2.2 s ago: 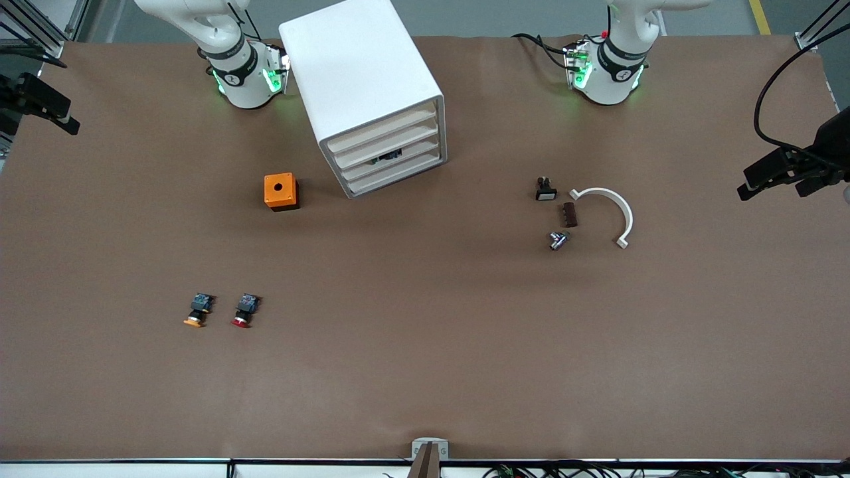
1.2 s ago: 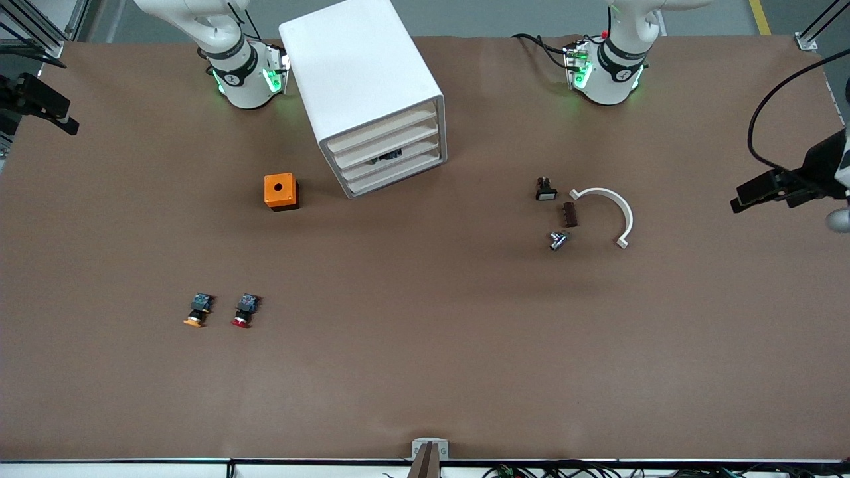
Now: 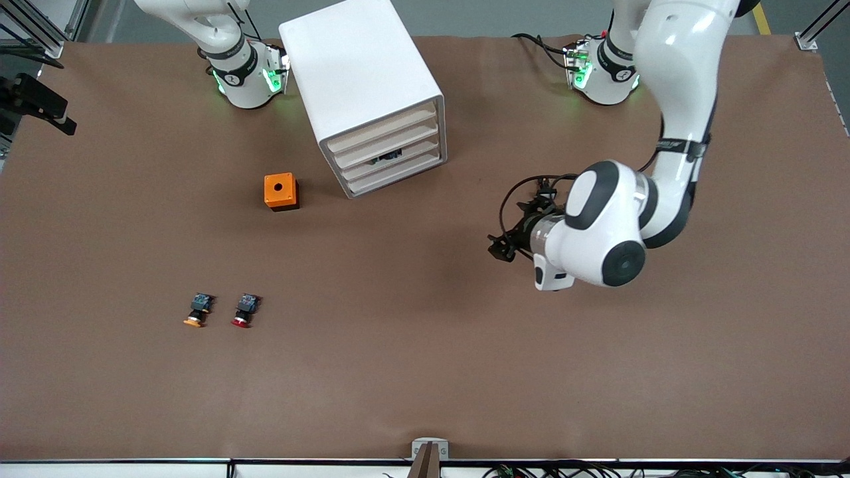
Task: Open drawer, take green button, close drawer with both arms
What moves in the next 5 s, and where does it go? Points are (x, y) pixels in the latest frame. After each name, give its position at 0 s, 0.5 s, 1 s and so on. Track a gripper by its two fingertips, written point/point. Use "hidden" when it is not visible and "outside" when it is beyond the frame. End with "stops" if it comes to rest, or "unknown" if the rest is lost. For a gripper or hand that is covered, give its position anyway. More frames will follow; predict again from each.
white drawer: (377, 127) (377, 127) (377, 127) (377, 127) (377, 127) (377, 127) (378, 129) (381, 138) (389, 158) (396, 175) (396, 175)
green push button: (388, 154) (388, 154) (388, 154) (388, 154) (388, 154) (388, 154) (388, 156) (392, 165) (400, 188) (408, 207) (408, 207)
robot's left gripper: (490, 237)/(516, 207) (450, 219)/(458, 184) (430, 196)/(429, 170) (421, 173)/(420, 159) (415, 145)/(413, 134) (417, 138)/(416, 134) (418, 137)/(417, 136) (424, 150)/(424, 149) (432, 181)/(432, 179) (437, 200)/(436, 196) (437, 230)/(444, 203)
robot's right gripper: (14, 130)/(73, 130) (12, 130)/(70, 130) (9, 129)/(68, 130) (15, 139)/(74, 140) (55, 185)/(107, 187) (69, 200)/(118, 207) (172, 192)/(213, 213) (271, 191)/(305, 217) (331, 187)/(360, 214) (374, 187)/(400, 214) (390, 193)/(413, 219)

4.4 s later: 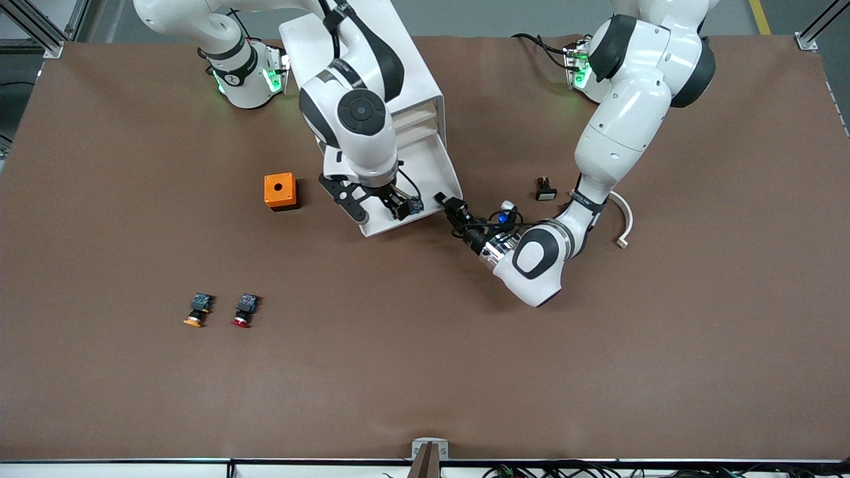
white drawer: (396, 175) (396, 175) (396, 175) (396, 175) (396, 175) (396, 175) (396, 175) (396, 175) (395, 173) (389, 159) (377, 127)
green push button: (408, 207) (408, 207) (408, 207) (403, 210) (376, 228) (349, 246) (313, 268) (268, 299) (275, 310) (283, 312) (286, 313)
robot's left gripper: (437, 198)/(436, 195) (436, 223)/(441, 201) (447, 255)/(463, 221) (444, 276)/(465, 245) (443, 286)/(469, 262) (440, 285)/(470, 265) (434, 285)/(465, 267) (419, 268)/(451, 253) (402, 242)/(435, 231) (392, 216)/(424, 207) (378, 186)/(410, 176)
robot's right gripper: (370, 187)/(396, 214) (388, 192)/(411, 218) (397, 196)/(418, 222) (403, 192)/(422, 217) (408, 201)/(418, 212) (386, 208)/(398, 220) (315, 250)/(331, 256) (258, 284)/(274, 287) (272, 299)/(288, 301) (279, 303)/(294, 305) (278, 305)/(293, 306)

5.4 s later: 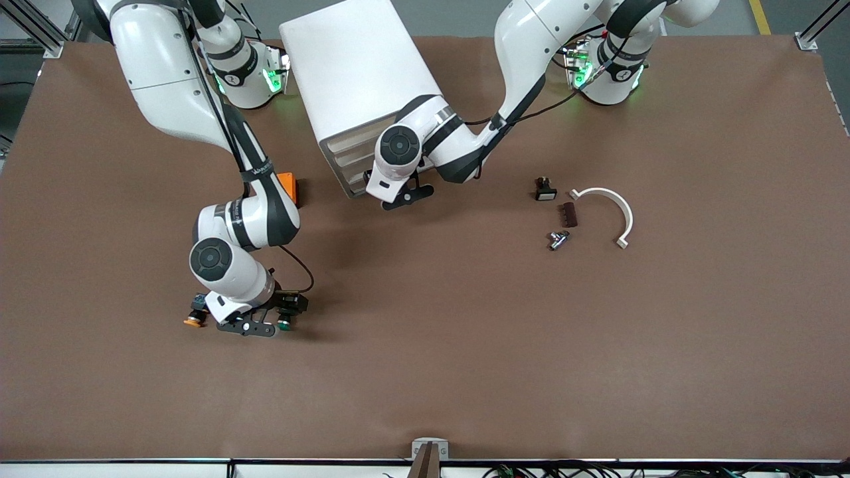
robot's left gripper: (376, 179)/(407, 168) (375, 175)/(406, 164) (378, 196)/(410, 182) (469, 258)/(504, 235) (614, 283)/(654, 260) (670, 240)/(720, 230) (722, 205)/(771, 200) (708, 202)/(754, 197) (742, 212)/(795, 207) (752, 203)/(808, 199) (734, 201)/(790, 195)
robot's right gripper: (266, 305)/(298, 309) (233, 304)/(270, 307) (152, 273)/(196, 274) (99, 237)/(148, 241) (60, 216)/(115, 221) (24, 204)/(81, 205) (14, 198)/(73, 199) (8, 198)/(68, 199) outside/(52, 175) outside/(51, 169) outside/(48, 165)

